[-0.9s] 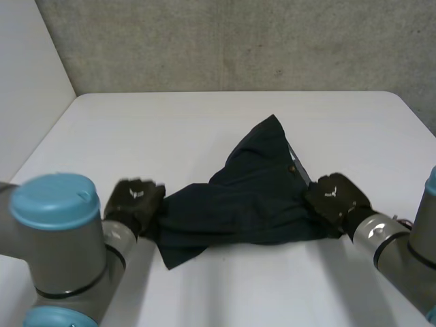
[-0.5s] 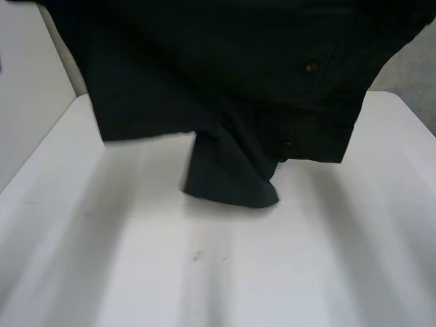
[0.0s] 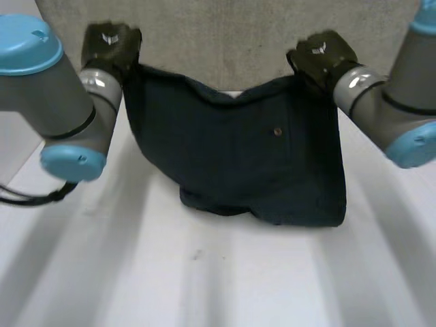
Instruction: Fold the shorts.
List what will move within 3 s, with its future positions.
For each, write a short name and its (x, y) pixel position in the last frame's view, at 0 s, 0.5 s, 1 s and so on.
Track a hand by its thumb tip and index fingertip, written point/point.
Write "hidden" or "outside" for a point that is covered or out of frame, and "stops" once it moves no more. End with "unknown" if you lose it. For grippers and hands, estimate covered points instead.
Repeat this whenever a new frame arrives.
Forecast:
dark shorts: (245, 148) (195, 42) (218, 152) (231, 229) (224, 232) (219, 233) (217, 229)
left gloved robot hand: (131, 72)/(138, 42) (93, 12)/(91, 0) (107, 171)/(113, 147) (126, 269)/(137, 236) (154, 209)/(170, 174) (159, 184)/(173, 157) (151, 184)/(164, 153)
right gloved robot hand: (304, 79)/(292, 61) (309, 33)/(300, 14) (318, 190)/(302, 170) (328, 297)/(307, 273) (322, 287)/(302, 261) (320, 280)/(300, 252) (318, 265)/(297, 236)

